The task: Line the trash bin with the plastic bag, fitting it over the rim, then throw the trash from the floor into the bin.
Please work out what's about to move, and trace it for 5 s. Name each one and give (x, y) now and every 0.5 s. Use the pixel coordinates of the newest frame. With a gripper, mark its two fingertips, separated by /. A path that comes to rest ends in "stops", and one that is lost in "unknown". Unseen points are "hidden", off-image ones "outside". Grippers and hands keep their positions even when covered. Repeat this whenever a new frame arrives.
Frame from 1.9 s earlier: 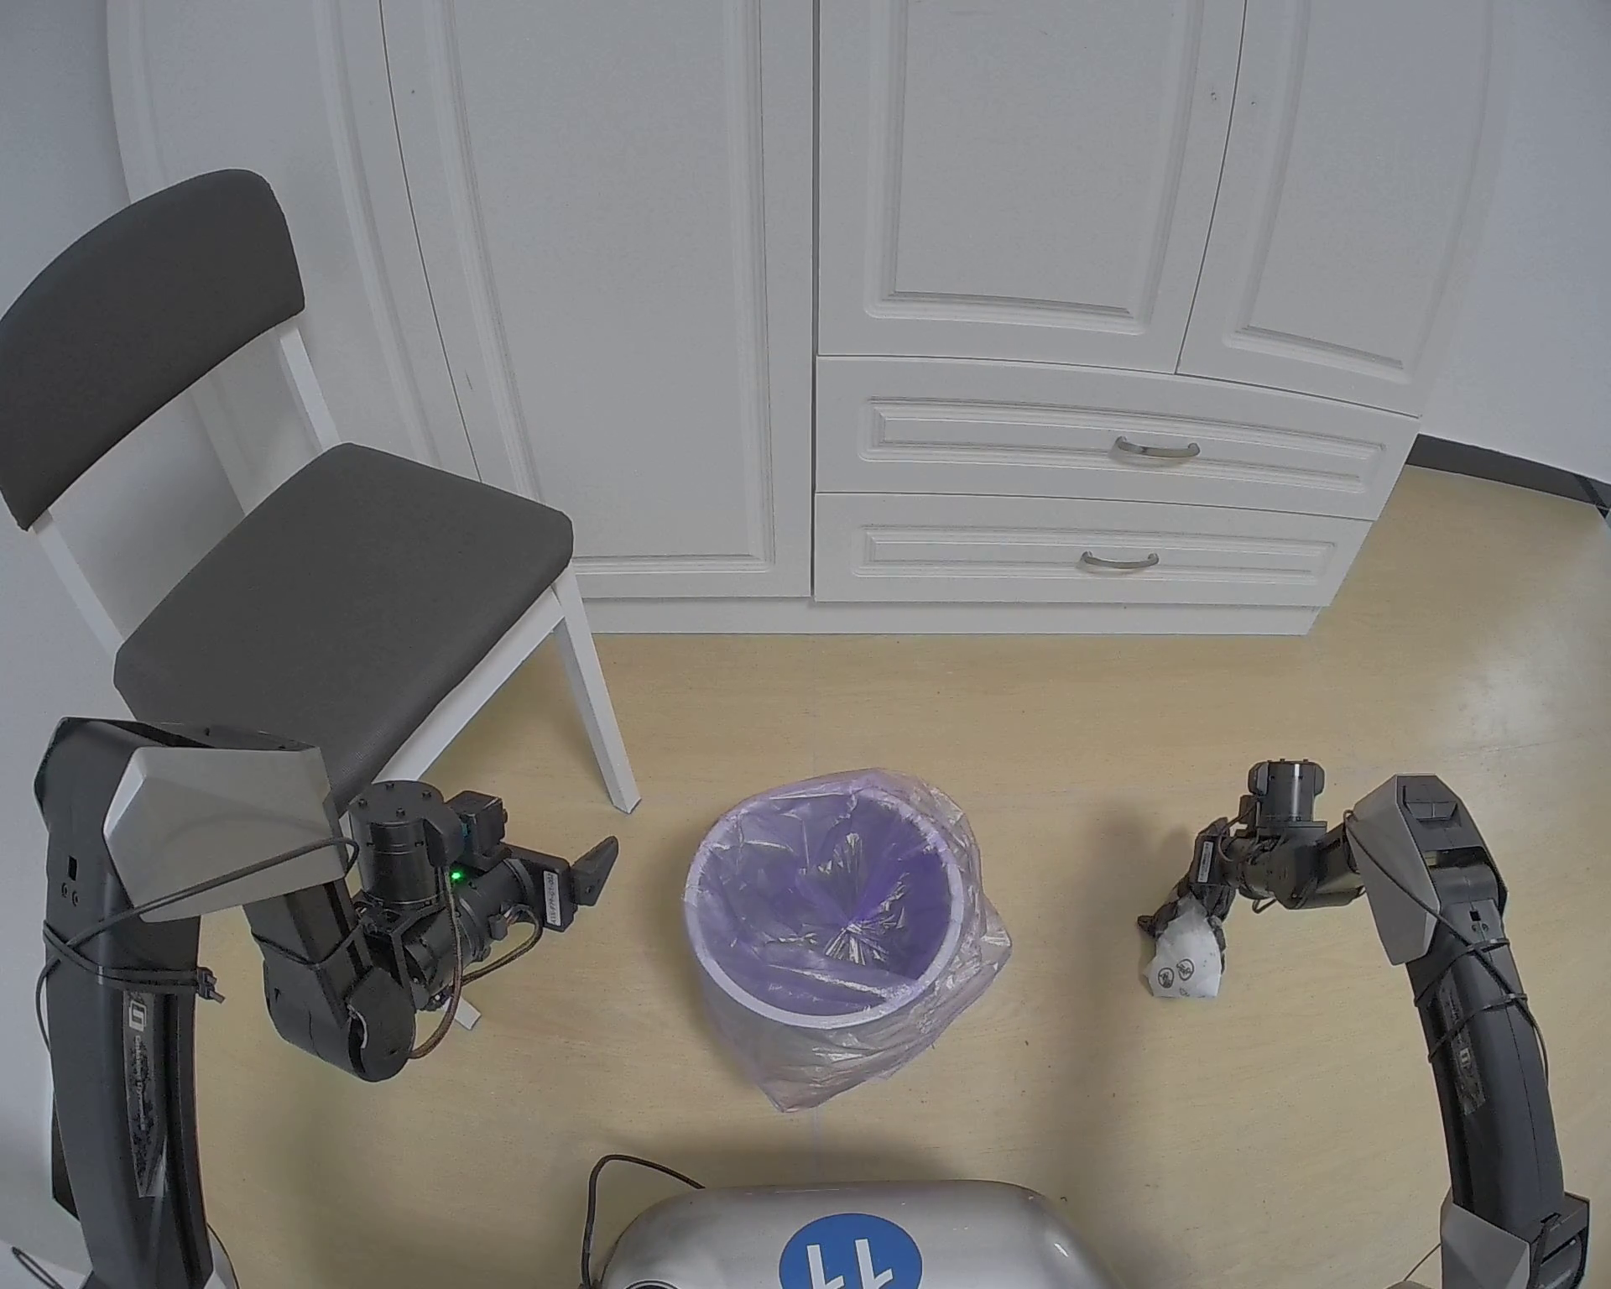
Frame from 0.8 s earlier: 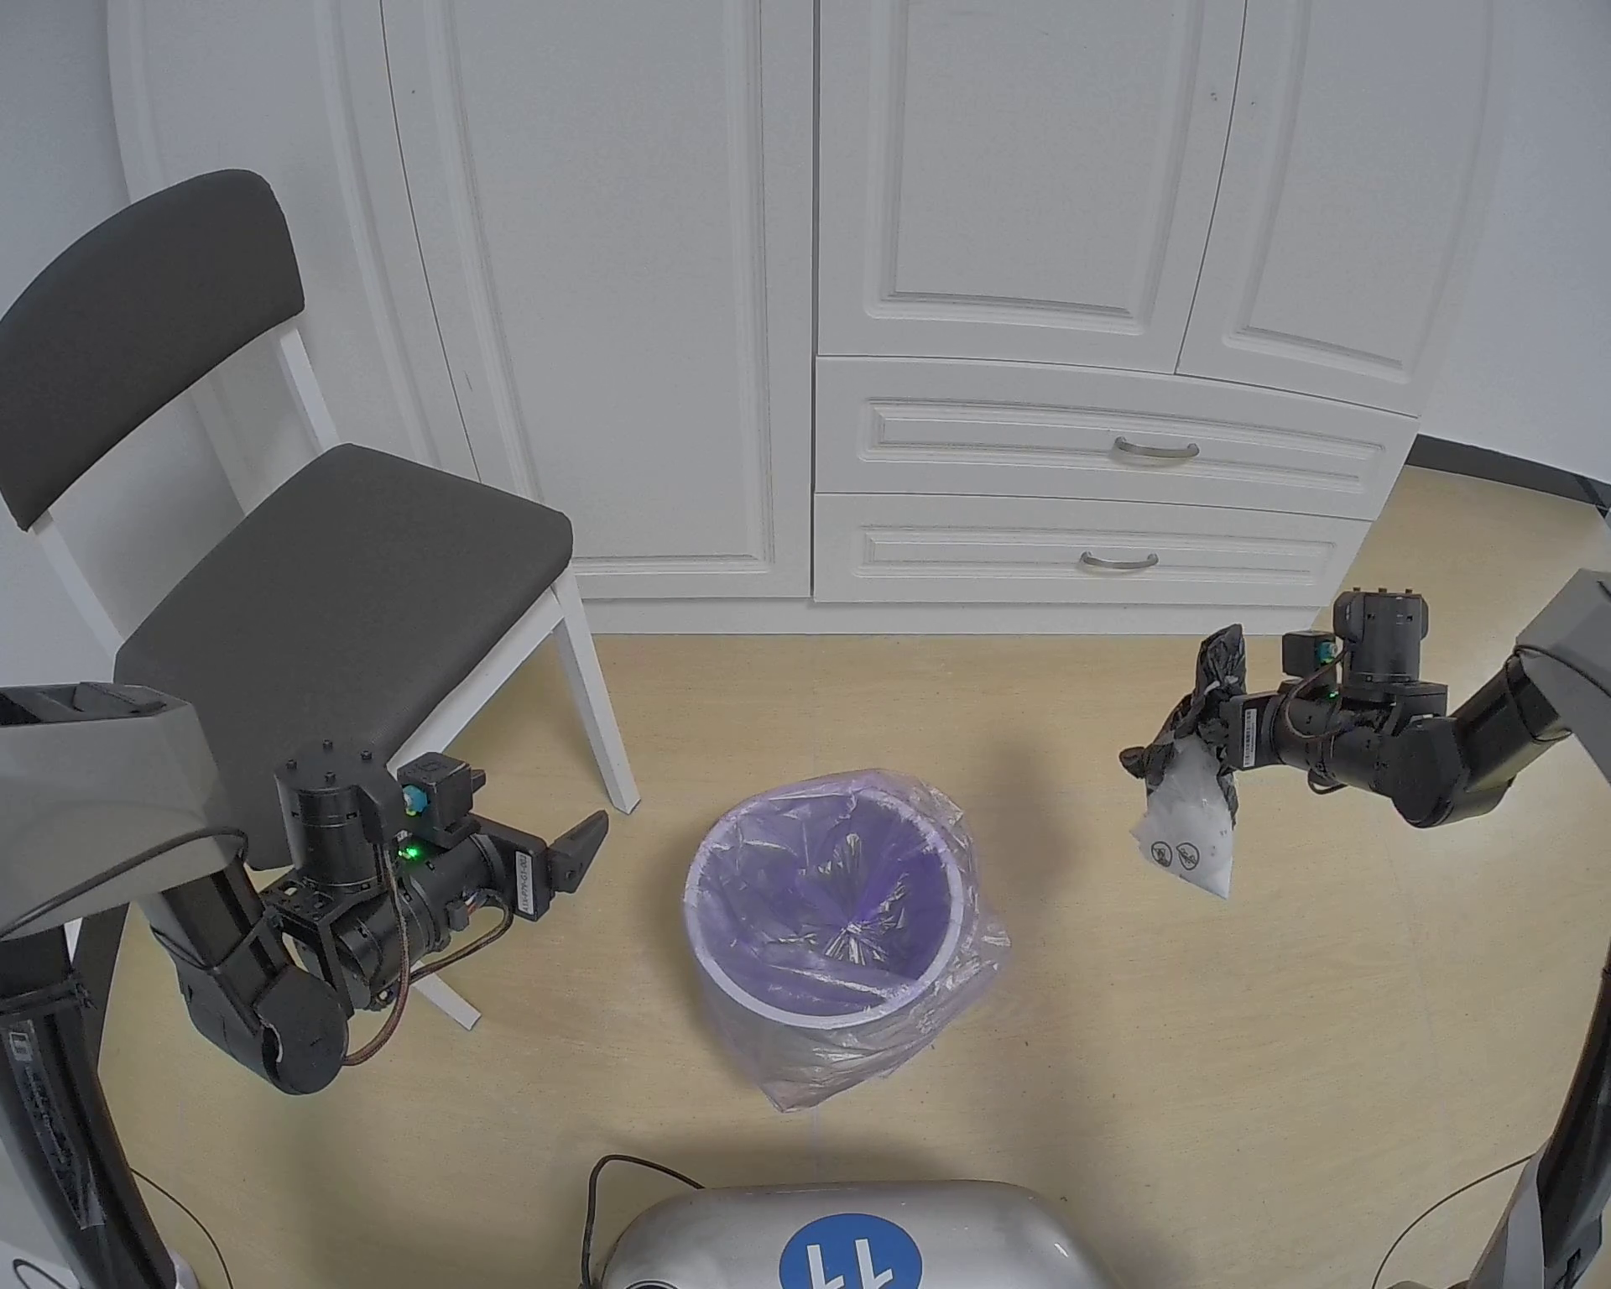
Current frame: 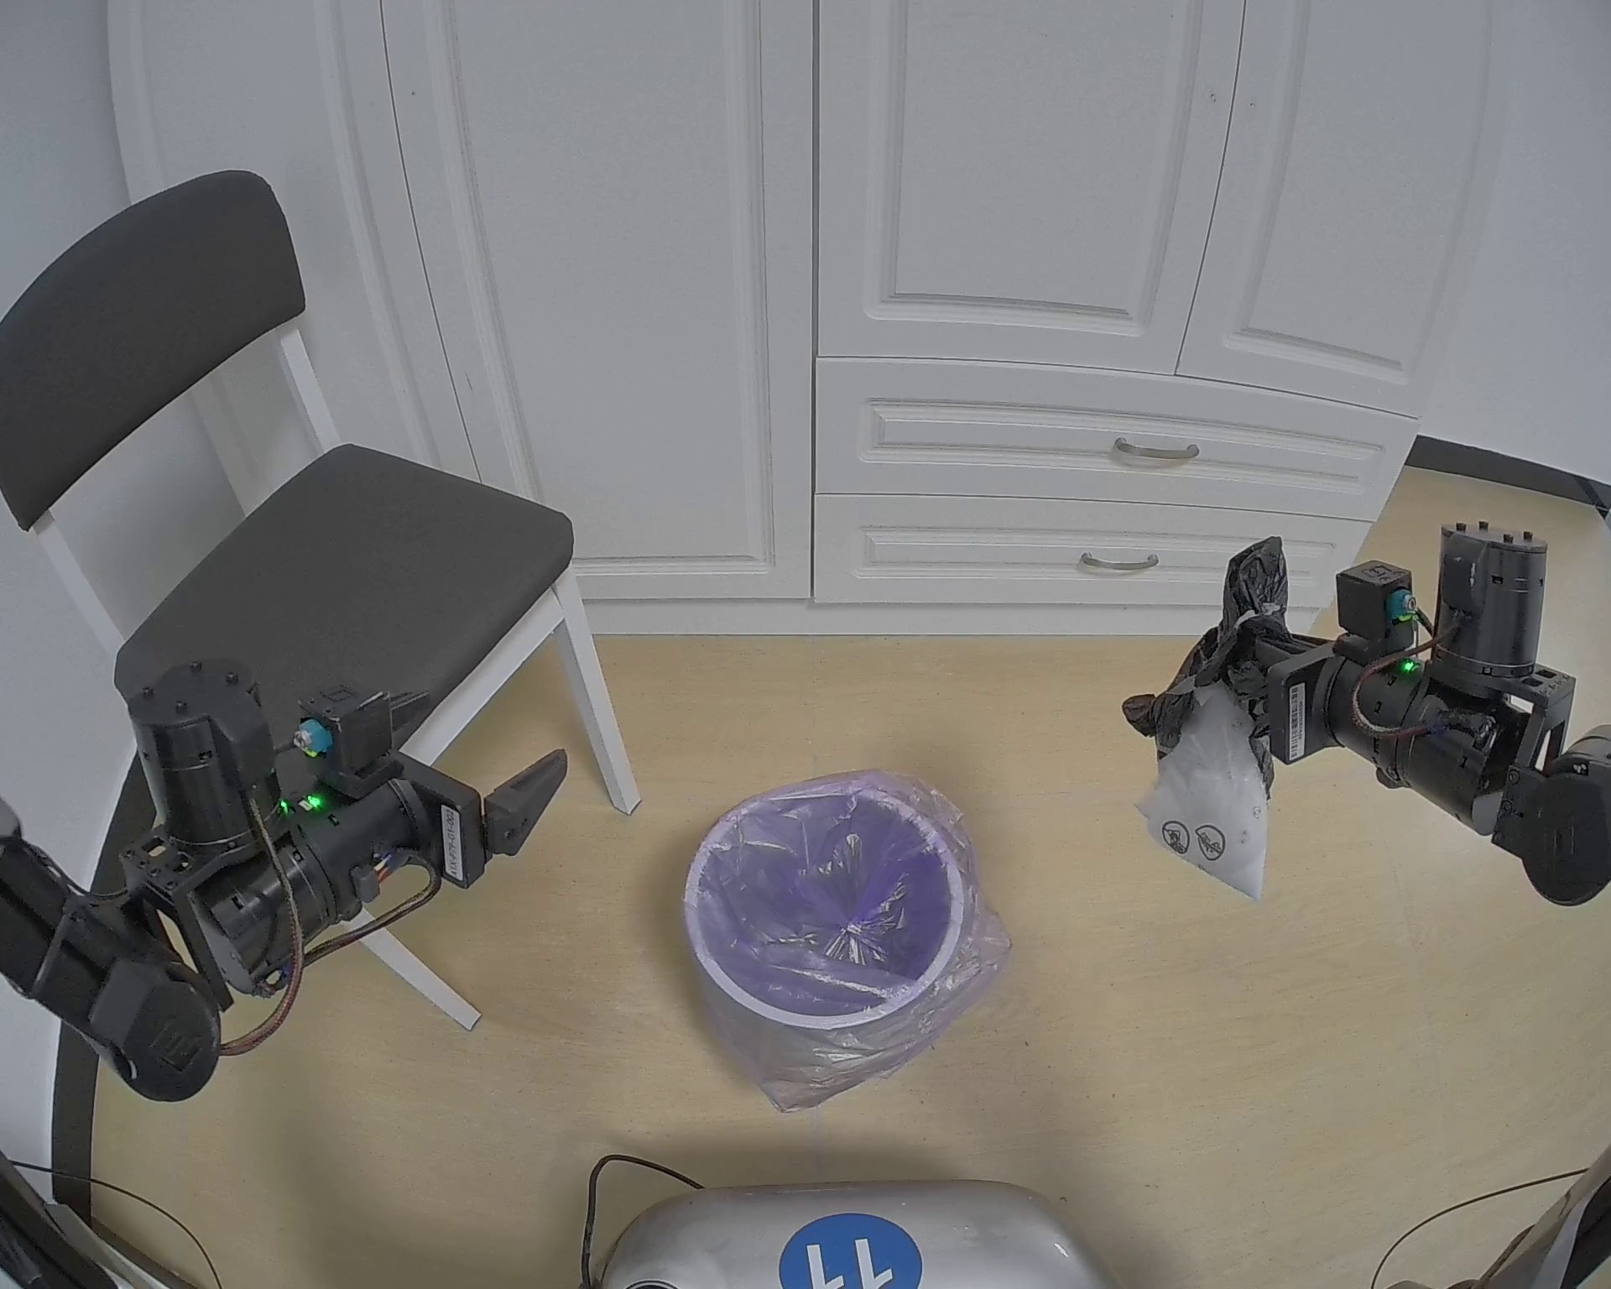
crumpled black plastic: (1218, 655) (1098, 655) (993, 709) (888, 763) (837, 798) (864, 804) (891, 811) (899, 828) (873, 832) (847, 837) (821, 841)
white printed wrapper: (1211, 788) (1098, 818) (997, 863) (896, 907) (843, 933) (861, 931) (878, 929) (871, 934) (858, 936) (846, 937) (833, 939)
robot's left gripper: (426, 700)/(557, 758) (346, 629)/(488, 688) (217, 531)/(354, 564) (162, 505)/(287, 533) (166, 503)/(290, 532) (170, 508)/(294, 539) (176, 516)/(300, 551) (176, 519)/(300, 555) (184, 522)/(308, 559) (201, 527)/(327, 568) (212, 531)/(339, 578)
robot's right gripper: (1261, 647)/(1267, 644) (1136, 654)/(1144, 652) (892, 706)/(900, 705) (822, 759)/(829, 758) (812, 866)/(819, 865) (801, 916)/(807, 914) (878, 839)/(884, 838) (893, 865)/(899, 864) (814, 860)/(819, 860) (844, 889)/(848, 888) (835, 868)/(840, 867)

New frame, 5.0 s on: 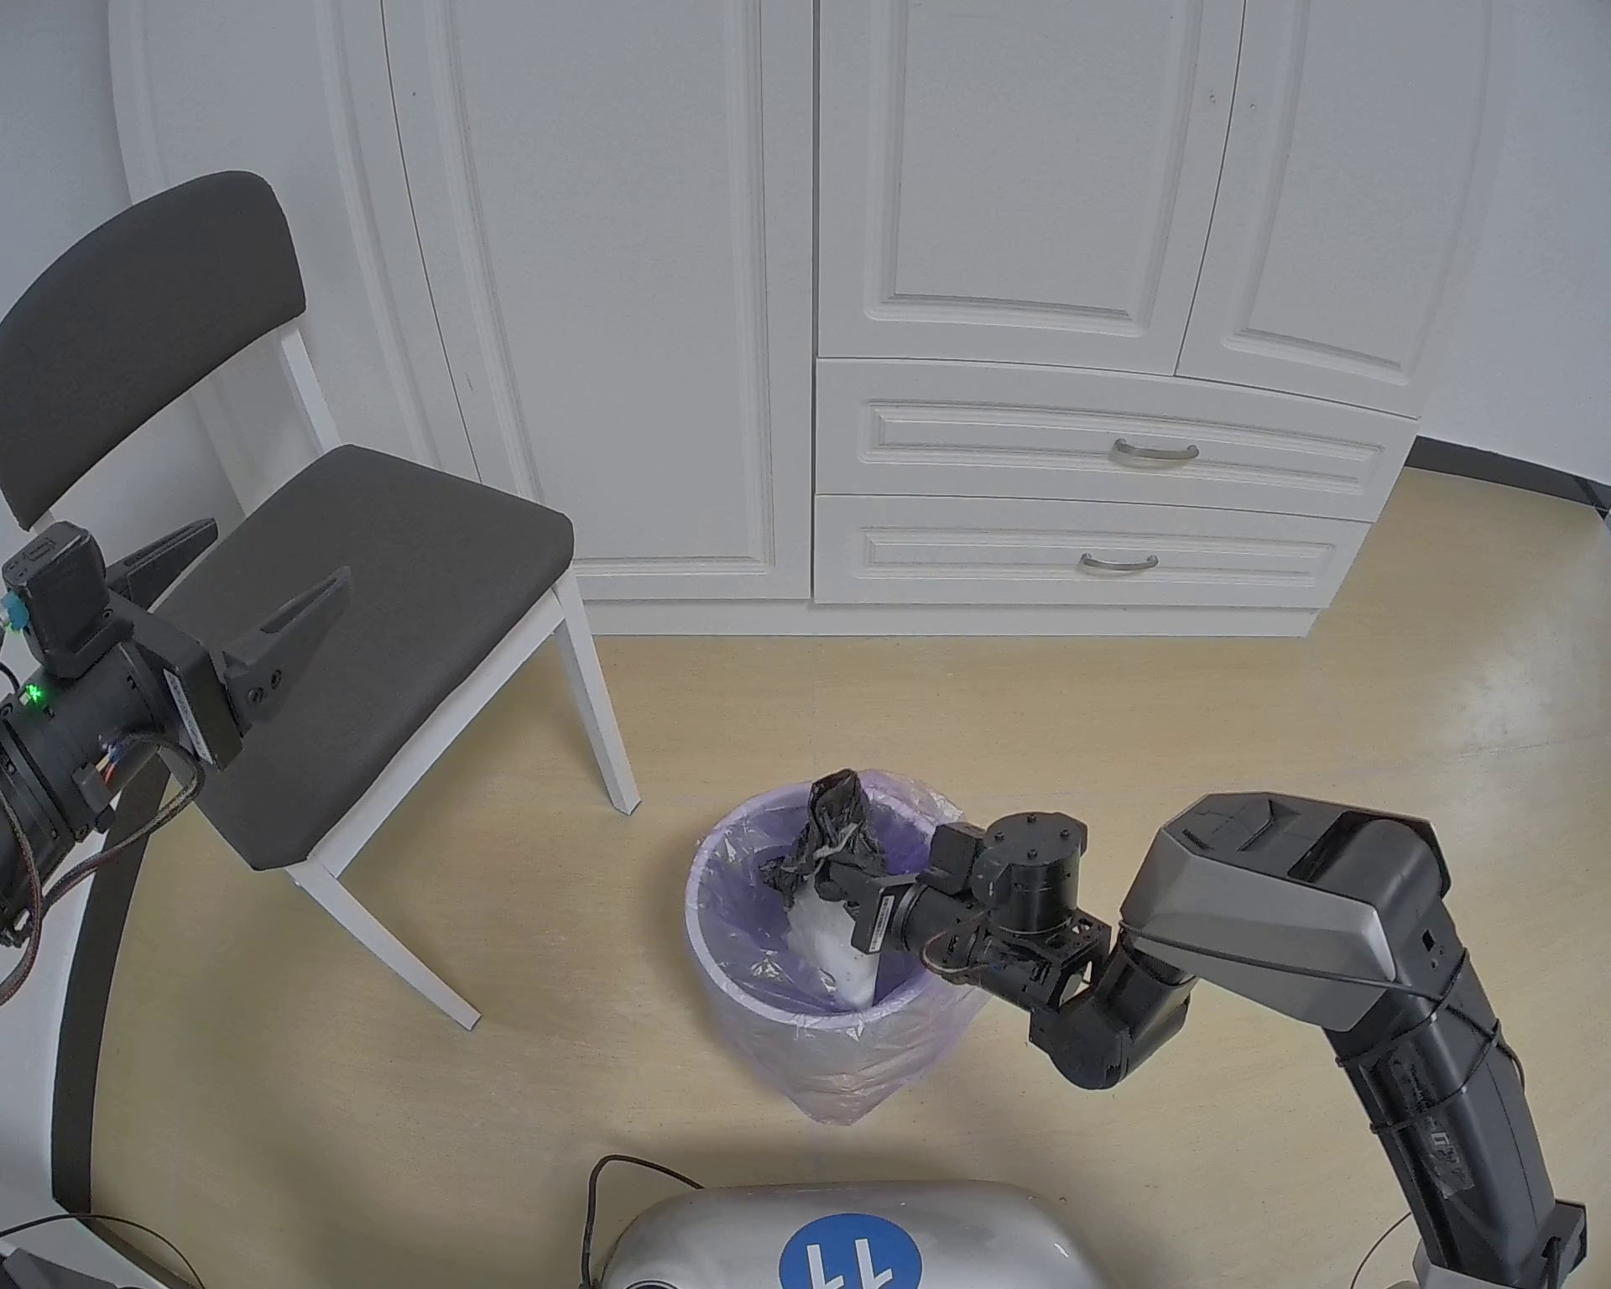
crumpled black plastic: (821, 841) (829, 865) (838, 889) (840, 883) (831, 831) (822, 778) (829, 782) (821, 881) stops
white printed wrapper: (833, 939) (844, 954) (855, 968) (855, 964) (839, 932) (824, 900) (835, 908) (846, 919) stops
robot's left gripper: (212, 531)/(339, 578) (211, 532)/(338, 578) (218, 539)/(346, 585) (230, 548)/(357, 595) (225, 544)/(352, 588) (226, 546)/(353, 591) (228, 547)/(354, 592) (228, 548)/(355, 594) (229, 550)/(356, 596) (274, 576)/(404, 634) (312, 608)/(441, 669)
robot's right gripper: (835, 868)/(840, 867) (842, 831)/(847, 830) (847, 922)/(852, 922) (852, 897)/(857, 896) (861, 802)/(867, 801) (839, 782)/(844, 781) (837, 795)/(843, 794) (789, 810)/(889, 795) (802, 808)/(903, 787) (897, 891)/(1002, 855) (1019, 889)/(1113, 838)

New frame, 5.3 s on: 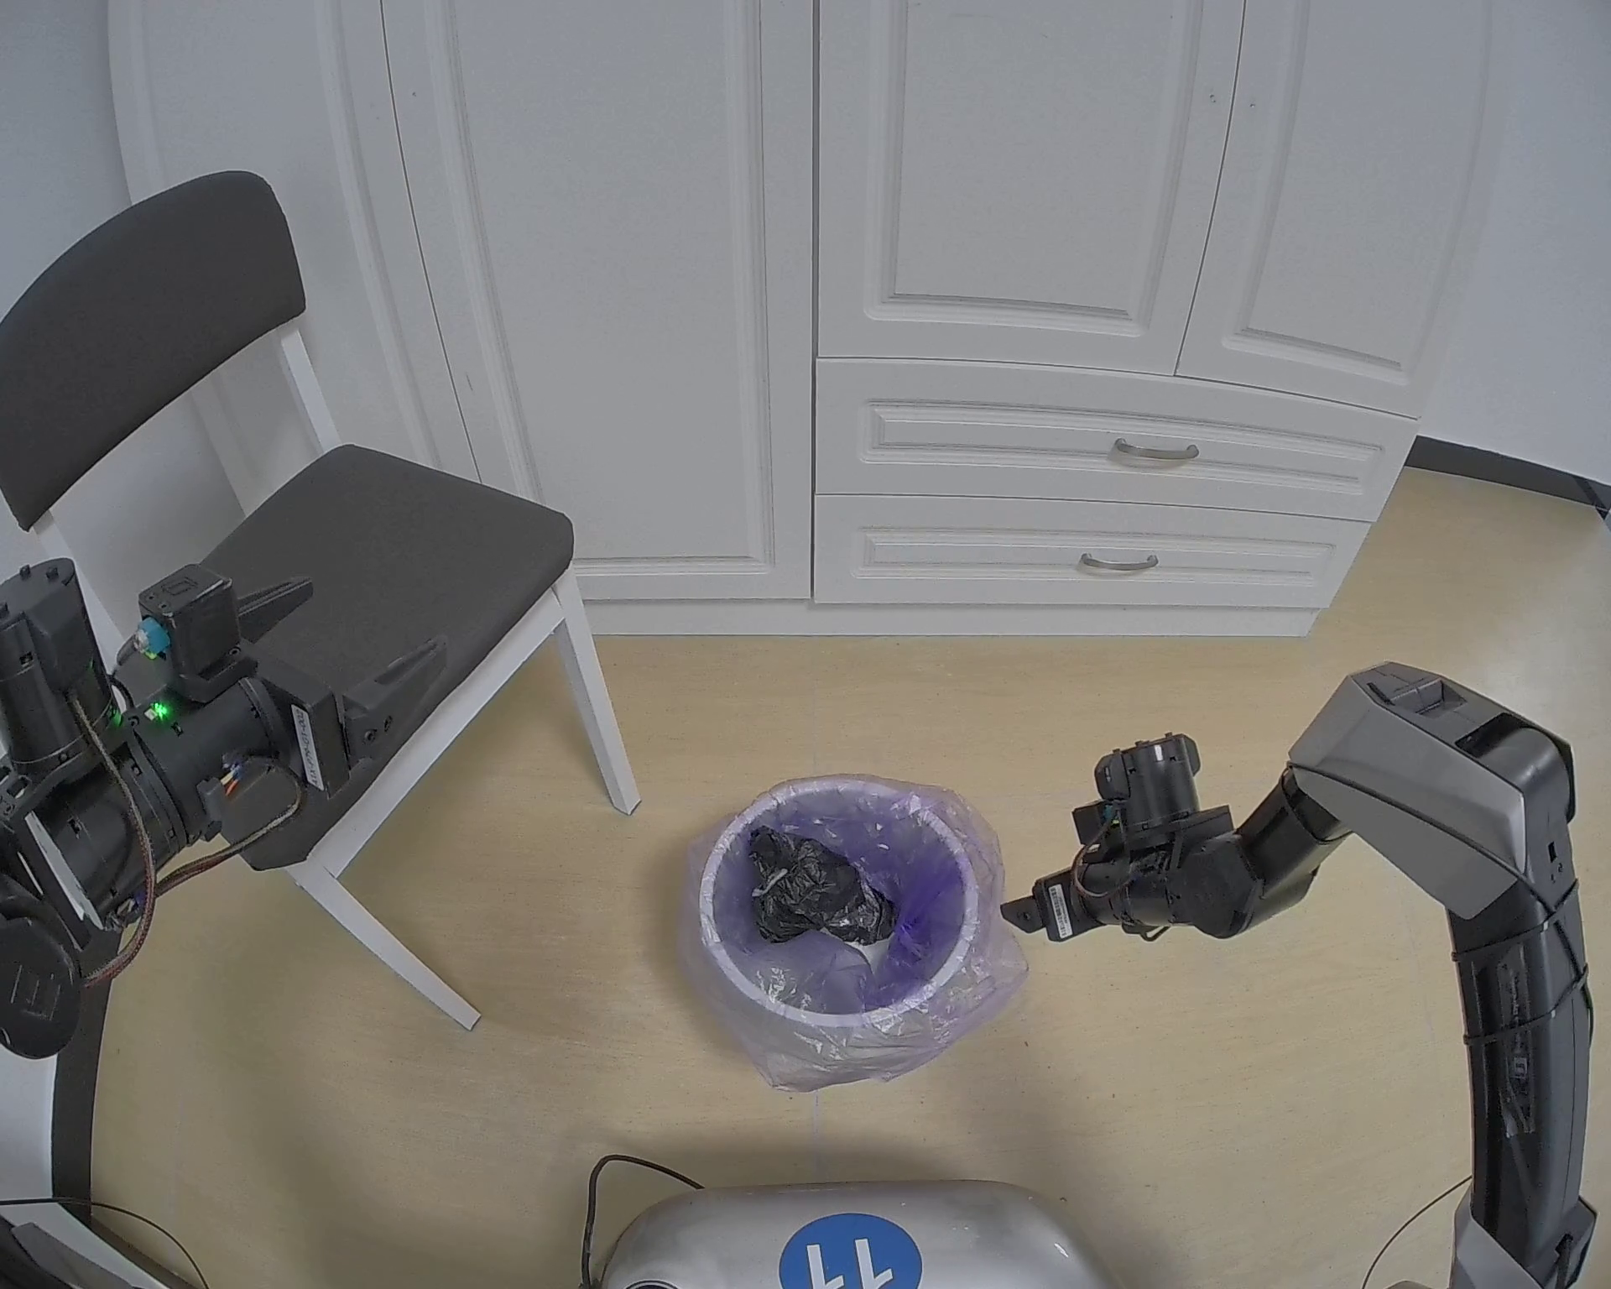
robot's left gripper: (308, 589)/(436, 644) (285, 586)/(411, 634) (282, 586)/(408, 635) (285, 589)/(411, 639) (296, 597)/(422, 650) (354, 620)/(481, 677) (350, 546)/(479, 580) (201, 414)/(329, 412) (59, 398)/(171, 370) outside/(34, 486) outside
robot's right gripper: (1008, 909)/(1100, 873) (985, 866)/(1077, 847) (943, 806)/(1031, 805) (965, 841)/(1052, 839) (985, 854)/(1075, 850) (1060, 797)/(1157, 796) (1177, 599)/(1280, 617) (1377, 355)/(1470, 413) (1583, 304)/outside outside outside

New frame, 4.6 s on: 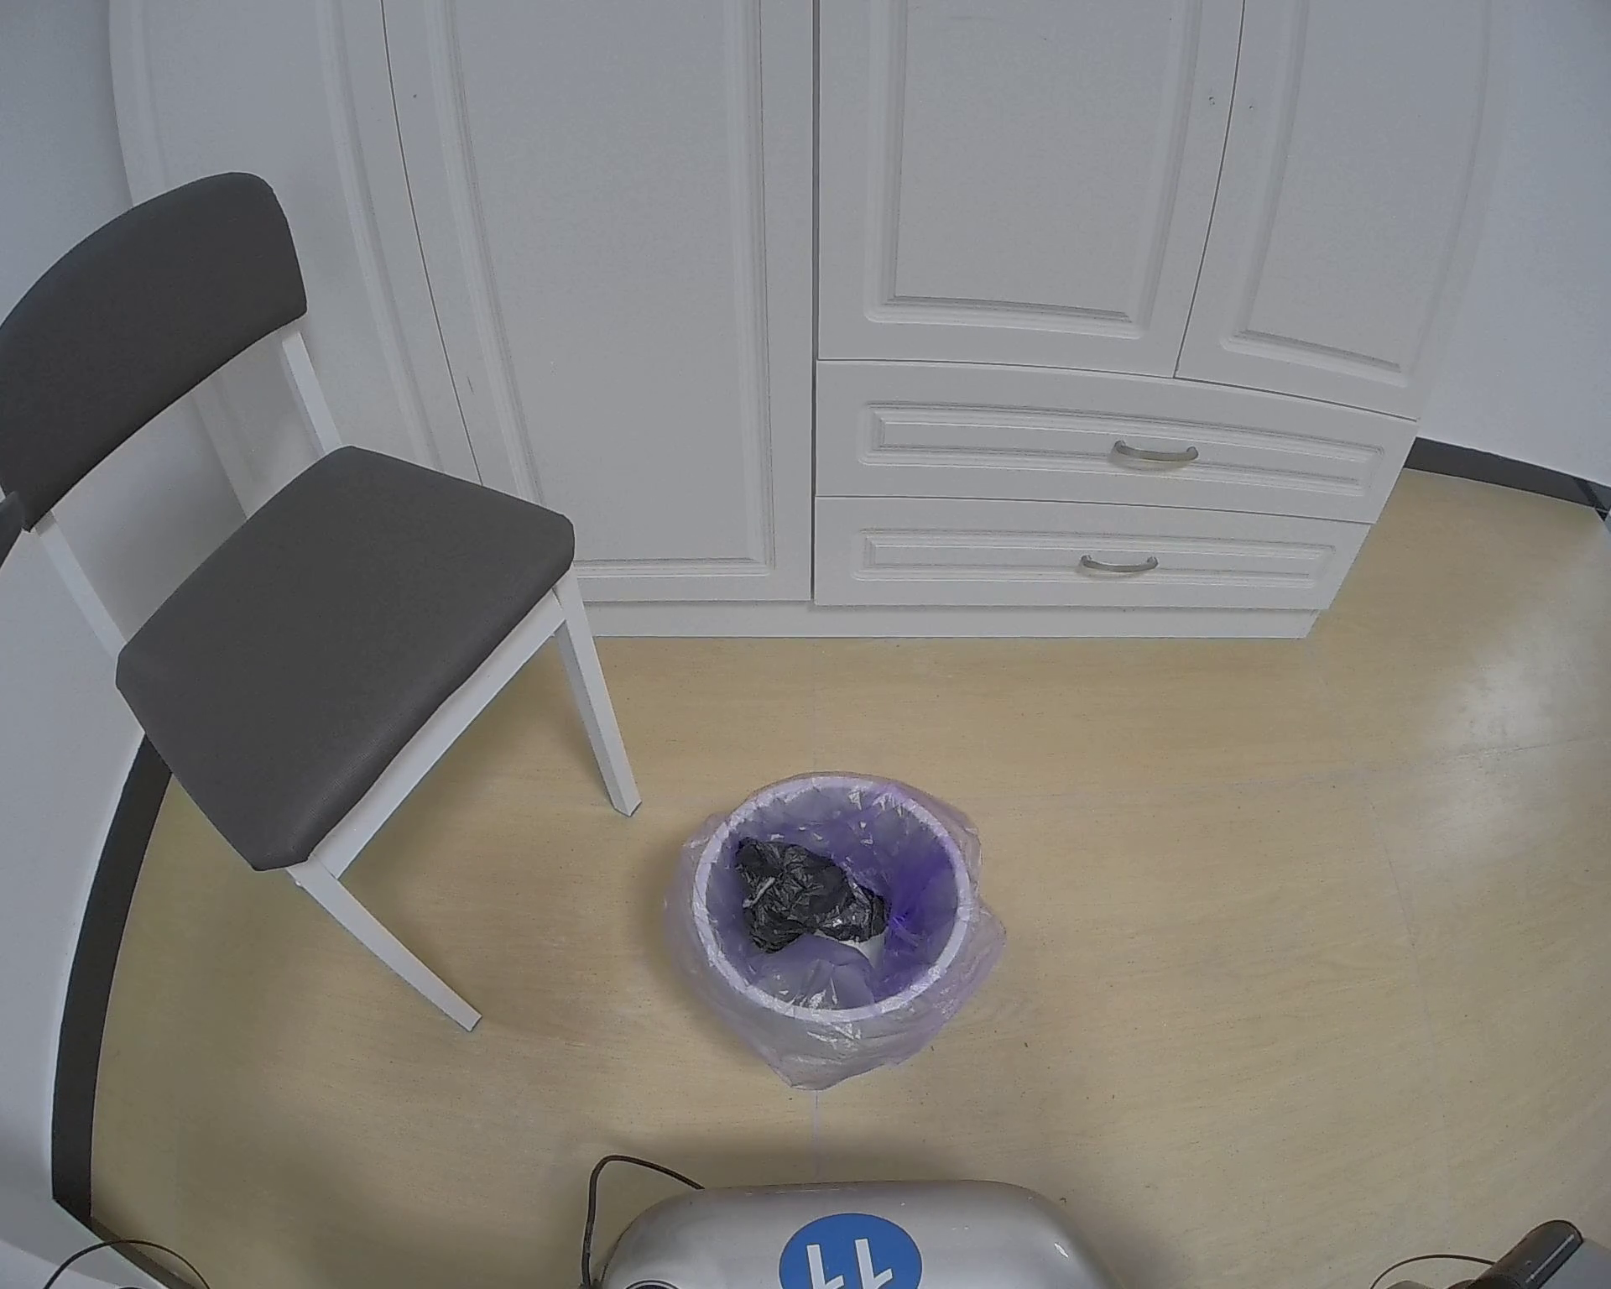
robot's left gripper: outside/(3, 510) outside outside outside outside outside outside outside outside outside/(42, 1027) outside/(62, 1041)
robot's right gripper: outside outside outside outside outside outside outside outside outside (1600, 998)/outside (1515, 1079)/(1609, 1013)

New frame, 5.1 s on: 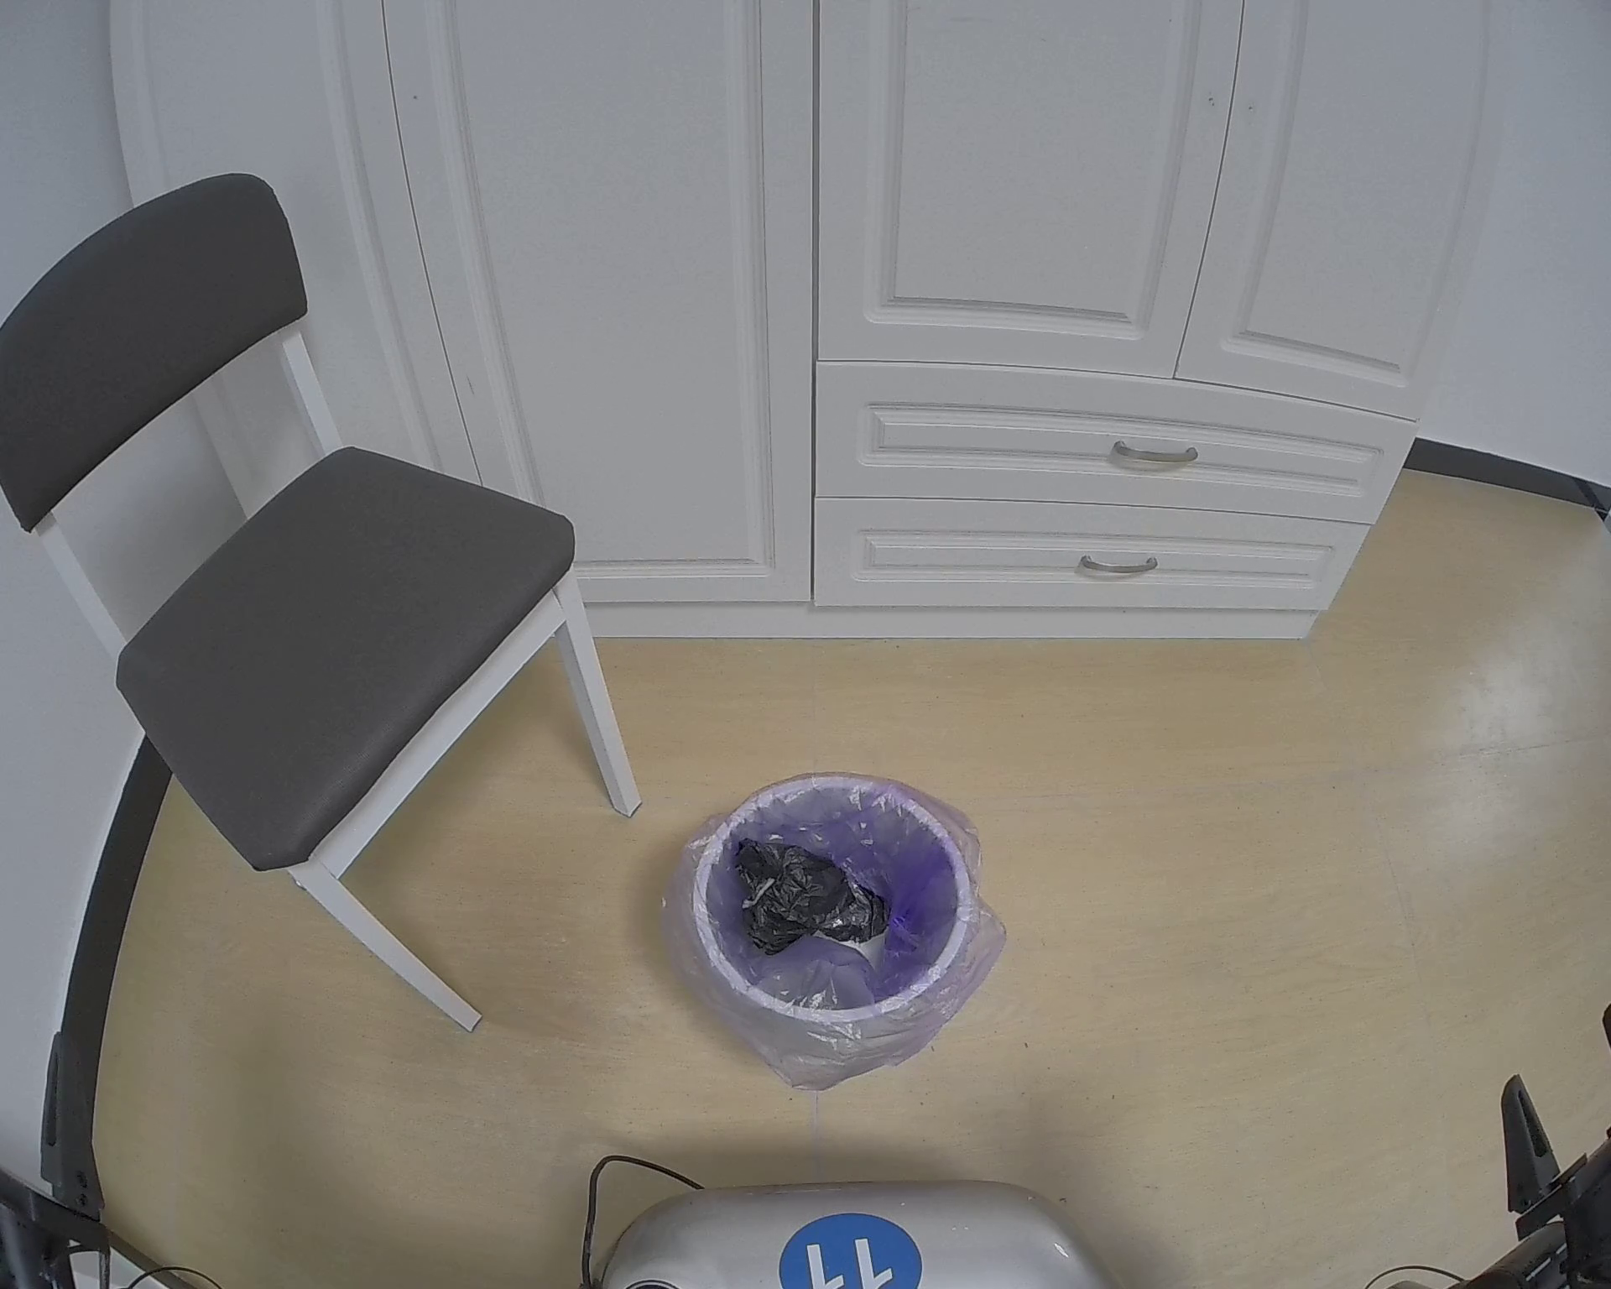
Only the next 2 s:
robot's left gripper: outside/(63, 1042) outside/(57, 1038) outside/(57, 1038) (12, 1049)/(119, 1086) (40, 1067)/(152, 1113)
robot's right gripper: (1511, 1084)/(1605, 1015) (1509, 1086)/(1600, 1021) (1495, 1101)/(1584, 1041) stops

